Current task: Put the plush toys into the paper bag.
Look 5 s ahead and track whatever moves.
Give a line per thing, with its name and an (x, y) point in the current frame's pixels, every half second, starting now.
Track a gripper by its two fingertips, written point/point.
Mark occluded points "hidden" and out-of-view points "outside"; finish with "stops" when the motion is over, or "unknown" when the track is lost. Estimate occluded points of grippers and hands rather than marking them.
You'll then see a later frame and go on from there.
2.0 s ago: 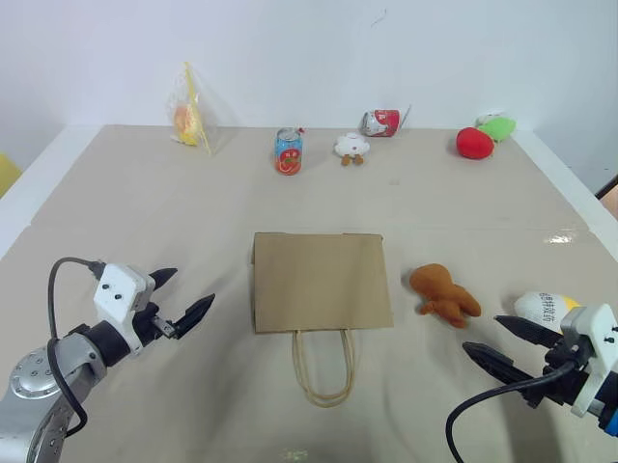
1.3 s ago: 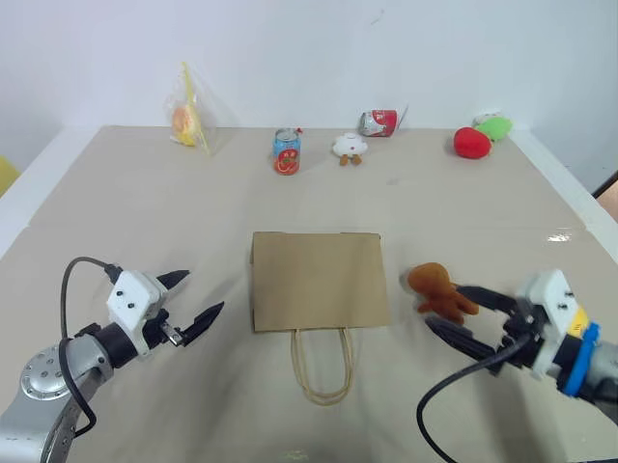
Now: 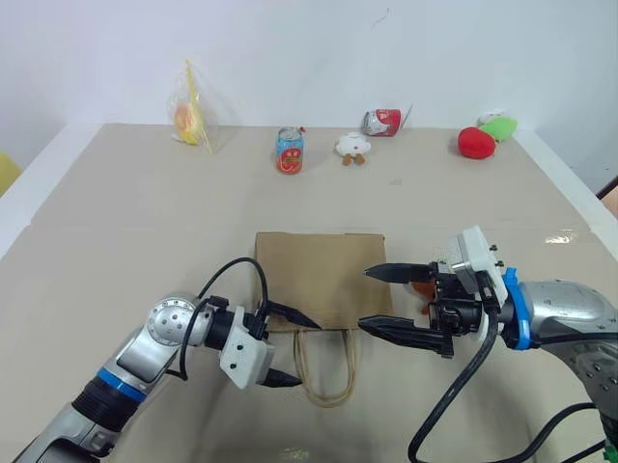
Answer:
brown paper bag: (322, 283) (322, 283) (322, 283) (322, 282) (325, 277) (321, 255) (309, 235) (312, 231) (313, 224) (311, 231) (310, 239)
left gripper: (323, 328)/(303, 382) (323, 324)/(304, 376) (323, 320)/(305, 371) (324, 322)/(309, 367) (324, 343)/(320, 354) (313, 298)/(312, 302) (294, 233)/(293, 237) (303, 213)/(303, 216) (309, 198)/(310, 202) (306, 185)/(308, 189) (295, 157)/(297, 161)
right gripper: (364, 272)/(357, 323) (364, 273)/(356, 324) (364, 274)/(354, 324) (363, 276)/(353, 327) (364, 277)/(353, 327) (397, 254)/(384, 299) (372, 258)/(361, 306) (359, 239)/(338, 275) (344, 225)/(317, 245) (326, 231)/(305, 247) (320, 245)/(304, 263)

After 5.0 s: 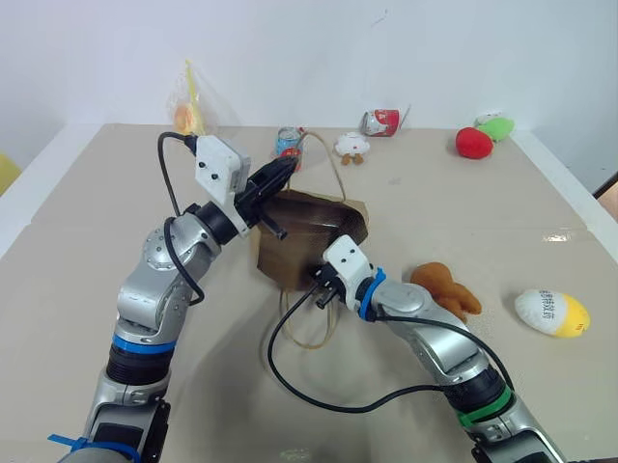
brown paper bag: (310, 239) (308, 234) (300, 236) (291, 231) (294, 226) (290, 224) (287, 226) (286, 225) (283, 221) (279, 216) (285, 216)
brown plush toy: (443, 293) (443, 293) (443, 293) (443, 293) hidden (443, 293) (443, 293) (436, 268) (400, 241) (332, 240) (307, 232)
left gripper: (295, 157)/(297, 161) (306, 166)/(308, 170) (305, 158)/(307, 162) (287, 134)/(290, 138) (294, 168)/(295, 172) (299, 188)/(301, 192) (312, 211)/(314, 215) (309, 201)/(311, 205) (299, 185)/(301, 189) (282, 172)/(285, 176) (293, 179)/(295, 183)
right gripper: (320, 245)/(304, 263) (321, 247)/(305, 265) (322, 247)/(306, 266) (324, 243)/(308, 264) (333, 209)/(312, 230) (343, 206)/(323, 236) (456, 262)/(426, 292) (441, 260)/(425, 276) (404, 237)/(394, 247) (339, 235)/(329, 248) (316, 228)/(307, 241)

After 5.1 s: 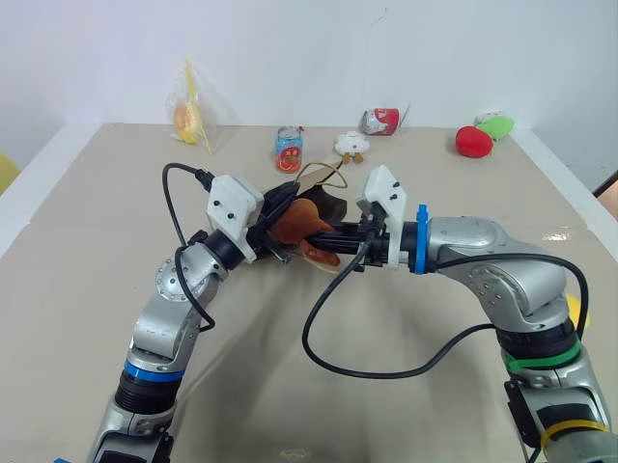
brown paper bag: (287, 216) (293, 216) (301, 208) (305, 206) (304, 210) (296, 207) (285, 205) (275, 208) (277, 213) (282, 221) (286, 223)
brown plush toy: (305, 230) (293, 237) (289, 232) (288, 221) (288, 216) (288, 218) (292, 222) (300, 229) (303, 235) (306, 242) (312, 244)
left gripper: (297, 181)/(299, 185) (302, 186)/(305, 190) (301, 188)/(302, 191) (293, 183)/(296, 187) (290, 178)/(293, 182) (301, 179)/(303, 183) (297, 176)/(300, 180) (296, 168)/(298, 172) (303, 172)/(304, 176) (313, 183)/(315, 187) (319, 181)/(321, 185)
right gripper: (315, 227)/(305, 239) (295, 228)/(287, 240) (285, 219)/(278, 232) (287, 210)/(277, 228) (292, 205)/(279, 230) (290, 199)/(275, 226) (295, 198)/(277, 229) (334, 203)/(311, 239) (435, 228)/(401, 257) (546, 264)/(502, 284) (547, 289)/(517, 305)

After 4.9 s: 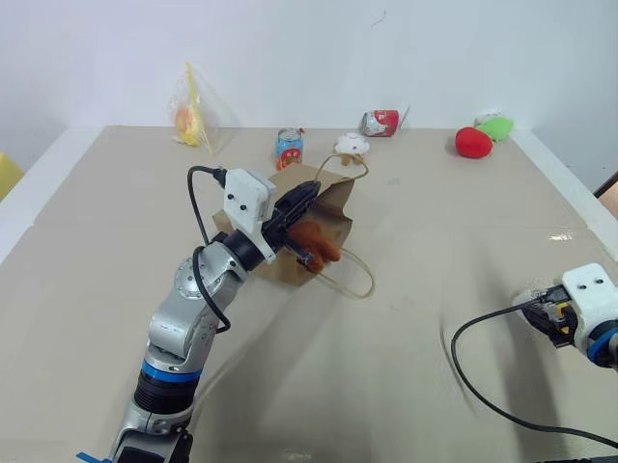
brown paper bag: (286, 223) (287, 223) (288, 223) (290, 223) (290, 223) (290, 223) (292, 224) (294, 224) (295, 224) (299, 224) (310, 232)
brown plush toy: (312, 244) (313, 245) (314, 243) (316, 241) (308, 234) (305, 231) (304, 230) (305, 230) (307, 230) (310, 230) (315, 229)
white and yellow plush toy: (551, 313) (553, 313) (452, 264) (351, 216) (310, 204) (302, 202) (301, 202) (301, 202) (302, 202) (305, 202) (309, 209)
left gripper: (319, 181)/(321, 185) (319, 179)/(321, 183) (320, 175)/(322, 178) (321, 170)/(323, 174) (321, 170)/(323, 174) (321, 170)/(323, 174) (325, 170)/(327, 174) (323, 170)/(325, 174) (323, 170)/(325, 174) (323, 171)/(325, 175) (311, 171)/(313, 175)
right gripper: (547, 287)/(514, 303) (547, 293)/(529, 312) (450, 247)/(433, 262) (352, 202)/(336, 212) (312, 195)/(297, 208) (311, 191)/(289, 216) (342, 207)/(317, 238) (377, 236)/(355, 270) (374, 256)/(359, 283) (382, 258)/(380, 263) (363, 227)/(361, 232)

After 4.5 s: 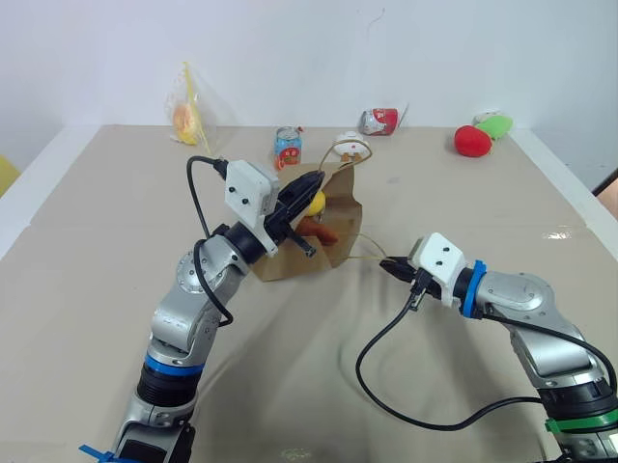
brown paper bag: (299, 224) (310, 232) (321, 241) (298, 245) (302, 245) (300, 245) (300, 245) (298, 243) (298, 242) (298, 242) (303, 257)
brown plush toy: (310, 230) (315, 229) (320, 228) (289, 244) (296, 248) (294, 247) (294, 246) (288, 244) (288, 243) (289, 243) hidden
white and yellow plush toy: (305, 202) (309, 209) (313, 217) (306, 224) (314, 227) (312, 228) (312, 227) (307, 225) (307, 225) (308, 225) hidden
left gripper: (323, 171)/(325, 175) (311, 171)/(313, 175) (299, 172)/(301, 176) (289, 177)/(291, 181) (261, 166)/(298, 197) (246, 203)/(278, 242) (250, 234)/(277, 279) (253, 237)/(282, 280) (253, 225)/(286, 260) (261, 235)/(273, 248) (265, 247)/(266, 252)
right gripper: (382, 258)/(380, 263) (363, 227)/(361, 232) (344, 196)/(343, 202) (329, 199)/(327, 205) (361, 172)/(348, 229) (383, 237)/(380, 265) (315, 264)/(313, 273) (284, 258)/(283, 262) (281, 254)/(280, 259) (295, 252)/(294, 257) (355, 230)/(354, 234)

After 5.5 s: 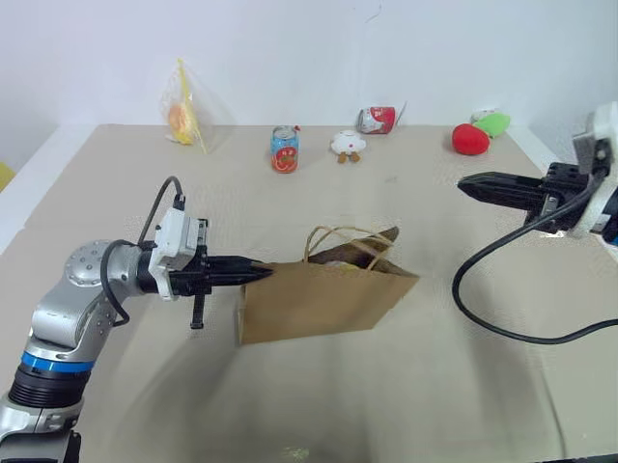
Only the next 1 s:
brown paper bag: (321, 293) (319, 308) (312, 305)
white and yellow plush toy: (341, 274) (344, 295) (340, 294)
left gripper: (270, 265)/(273, 272) (259, 277)/(262, 283) (244, 228)/(247, 253)
right gripper: (459, 181)/(458, 185) (426, 187)/(428, 231) (419, 185)/(421, 231)

